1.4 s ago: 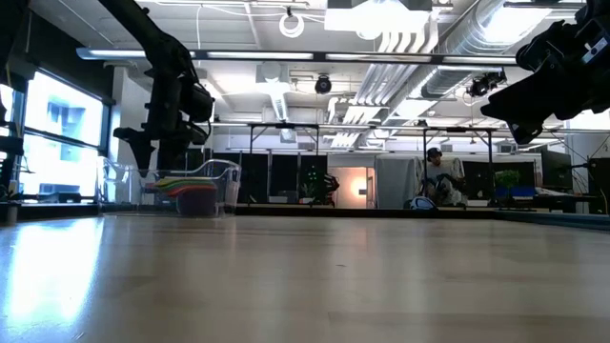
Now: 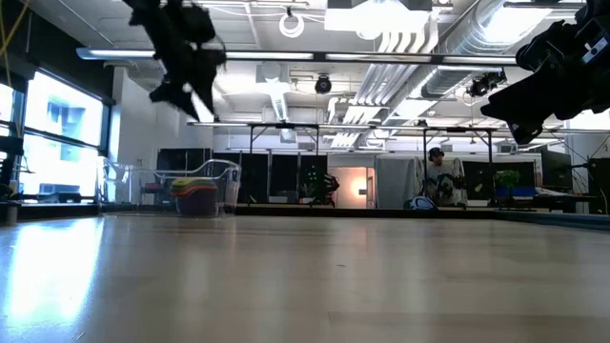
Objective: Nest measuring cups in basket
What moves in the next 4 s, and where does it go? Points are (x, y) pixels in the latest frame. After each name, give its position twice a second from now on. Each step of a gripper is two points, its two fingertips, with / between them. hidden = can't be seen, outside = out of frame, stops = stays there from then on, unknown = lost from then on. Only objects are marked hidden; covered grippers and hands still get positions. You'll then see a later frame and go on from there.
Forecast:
robot's left gripper: (197, 128)/(209, 122) (217, 52)/(215, 37) (171, 57)/(162, 39) (168, 98)/(163, 87) (172, 123)/(173, 117) stops

